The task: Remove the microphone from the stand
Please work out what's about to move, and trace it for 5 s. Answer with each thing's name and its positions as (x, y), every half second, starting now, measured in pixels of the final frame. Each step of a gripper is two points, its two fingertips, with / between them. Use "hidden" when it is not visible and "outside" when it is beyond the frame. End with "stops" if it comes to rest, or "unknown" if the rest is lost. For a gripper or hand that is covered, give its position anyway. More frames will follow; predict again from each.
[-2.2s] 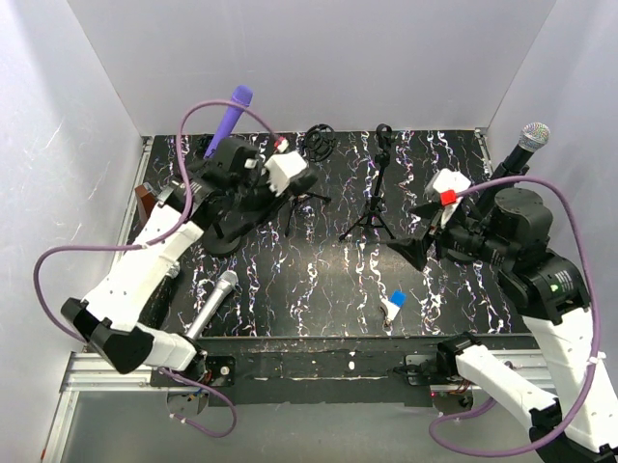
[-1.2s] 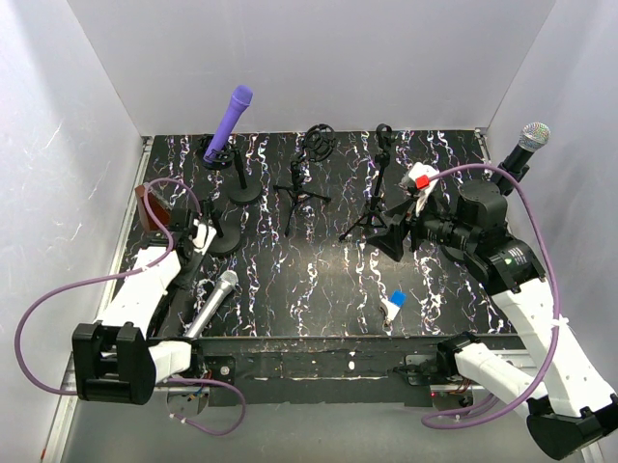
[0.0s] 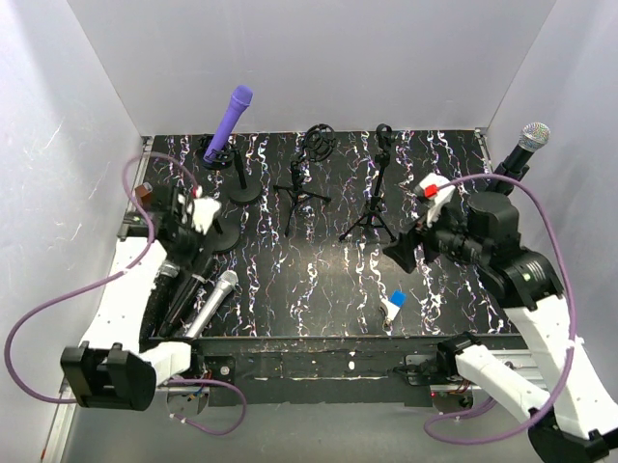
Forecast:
black tripod microphone stand: (375, 191) (375, 191) (375, 191) (366, 197) (346, 210) (326, 222) (324, 226) (323, 226) (322, 227) (322, 232) (321, 233)
robot's left gripper: (179, 257)/(203, 270) (304, 170)/(317, 195) (363, 152)/(385, 172) (384, 148)/(393, 156) (346, 155)/(351, 159) (332, 170)/(338, 172) (322, 174)/(328, 176) (320, 173)/(326, 175) (318, 174)/(323, 175) (315, 176)/(321, 177) (315, 178)/(320, 179)
robot's right gripper: (384, 248)/(407, 226) (403, 254)/(430, 246) (404, 254)/(430, 244) (402, 254)/(427, 245) (388, 241)/(404, 233) (355, 226)/(366, 226) (333, 225)/(338, 226) (329, 221)/(331, 222) (327, 223)/(328, 222) (326, 233)/(326, 229) (334, 252)/(333, 231)

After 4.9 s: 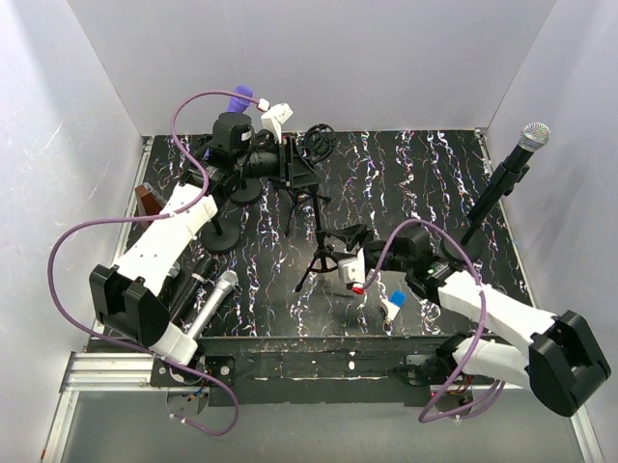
robot's right gripper: (332, 252)/(331, 232) (330, 240)/(339, 224) (328, 242)/(333, 238) (325, 237)/(327, 236) (322, 236)/(325, 235) (322, 233)/(323, 232) (323, 235)/(325, 233) (325, 240)/(328, 237) (323, 233)/(325, 231) stops

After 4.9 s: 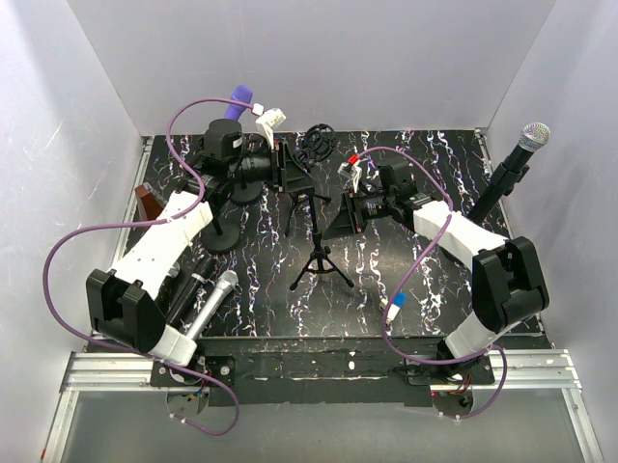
black tripod microphone stand: (317, 232) (317, 233) (313, 236) (313, 236) (312, 236) (310, 238) (304, 241) stops
robot's left gripper: (313, 182)/(317, 183) (312, 184)/(316, 185) (311, 196)/(315, 196) (310, 196)/(315, 197) (310, 197)/(314, 198) (309, 197)/(314, 198) (310, 201)/(314, 204) (298, 200)/(312, 223) (272, 191)/(294, 218) (246, 175)/(275, 198) (244, 173)/(273, 196)
robot's right gripper: (323, 235)/(324, 233) (323, 234)/(324, 228) (319, 228)/(326, 197) (318, 238)/(332, 224) (320, 229)/(333, 222) (334, 248)/(349, 240) (336, 244)/(350, 232) (339, 249)/(353, 235) (310, 237)/(319, 219) (286, 235)/(296, 218) (294, 226)/(301, 217)

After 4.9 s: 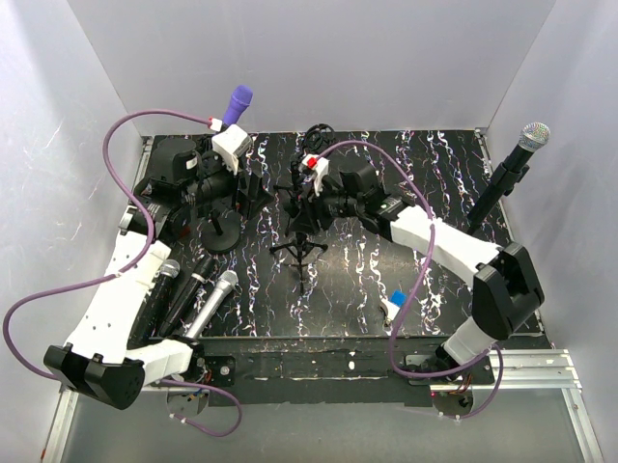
black tripod microphone stand: (299, 242) (316, 236) (364, 204) (371, 188) (376, 174) stops
black microphone with silver mesh head: (510, 172) (510, 172) (510, 172) (510, 172) (510, 172) (510, 172) (510, 172) (510, 172) (490, 174) (439, 182) (395, 197)
black round-base microphone stand: (483, 212) (483, 212) (483, 212) (483, 212) (483, 212) (483, 212) (483, 212) (483, 212) (461, 213) (408, 218) (373, 231)
robot's left gripper: (244, 174)/(273, 196) (246, 176)/(274, 198) (246, 176)/(274, 198) (246, 176)/(274, 199) (251, 179)/(278, 202) (263, 184)/(288, 201) (280, 187)/(300, 202) (277, 190)/(298, 209) (278, 188)/(299, 208) (285, 186)/(304, 204) (311, 181)/(320, 211)
robot's right gripper: (291, 226)/(297, 217) (321, 220)/(329, 212) (361, 188)/(371, 183) (373, 154)/(385, 151) (370, 148)/(392, 139) (441, 167)/(480, 147) (506, 161)/(548, 167) (510, 148)/(545, 157) (498, 148)/(514, 151) (424, 159)/(434, 155) (357, 193)/(359, 181)

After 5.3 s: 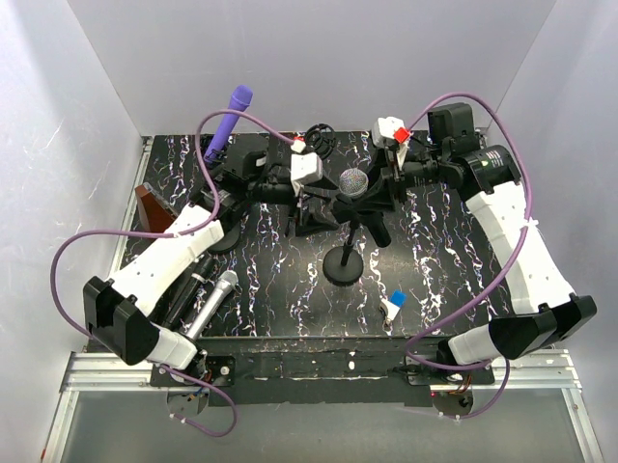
black microphone with silver mesh head: (366, 206) (365, 206) (363, 185) (392, 106) (401, 116) (396, 111) (388, 103) (379, 105) (311, 101) (248, 204) (249, 264)
robot's left gripper: (336, 187)/(339, 226) (348, 197)/(347, 225) (348, 202)/(348, 217) (346, 195)/(349, 213) (344, 180)/(352, 208) (369, 131)/(387, 157) (383, 130)/(398, 146) (387, 128)/(394, 137) (313, 95)/(325, 106) (225, 220)/(234, 233) (233, 278)/(241, 289)
robot's right gripper: (350, 205)/(349, 190) (347, 208)/(345, 193) (349, 187)/(349, 173) (386, 90)/(393, 73) (395, 103)/(407, 94) (391, 89)/(401, 83) (383, 86)/(393, 80) (374, 91)/(384, 84) (378, 149)/(396, 127) (384, 160)/(404, 139) (378, 151)/(397, 132)

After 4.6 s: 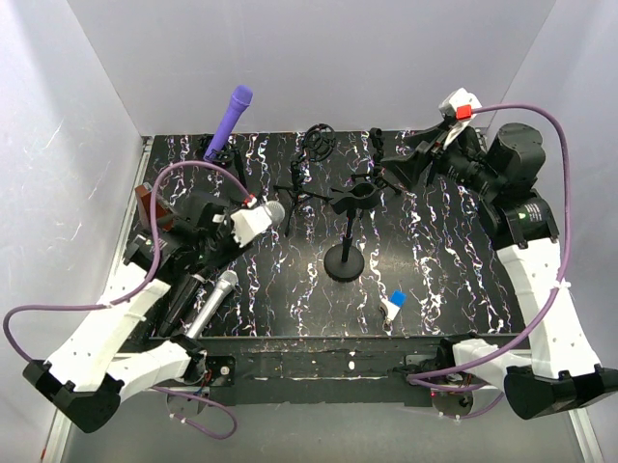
black microphone with silver mesh head: (235, 240) (254, 273) (247, 298) (242, 299) stops
black round-base microphone stand: (349, 232) (349, 232) (349, 232) (349, 232) (349, 232) (349, 232) (349, 232) (348, 231) (350, 228) (351, 225) (351, 217)
robot's left gripper: (220, 243)/(228, 255) (236, 283)/(243, 293) (229, 303)/(236, 313) (225, 303)/(236, 318) (245, 259)/(260, 280) (278, 221)/(294, 246) (264, 199)/(284, 227) (272, 198)/(289, 226) (323, 223)/(336, 244) (347, 235)/(354, 243) (351, 227)/(357, 232)
robot's right gripper: (382, 159)/(403, 139) (378, 150)/(397, 132) (380, 152)/(398, 132) (379, 153)/(397, 133) (396, 164)/(416, 150) (375, 230)/(389, 210) (346, 218)/(356, 197) (345, 202)/(345, 201) (354, 191)/(358, 190) (354, 189)/(359, 188) (364, 183)/(369, 184)

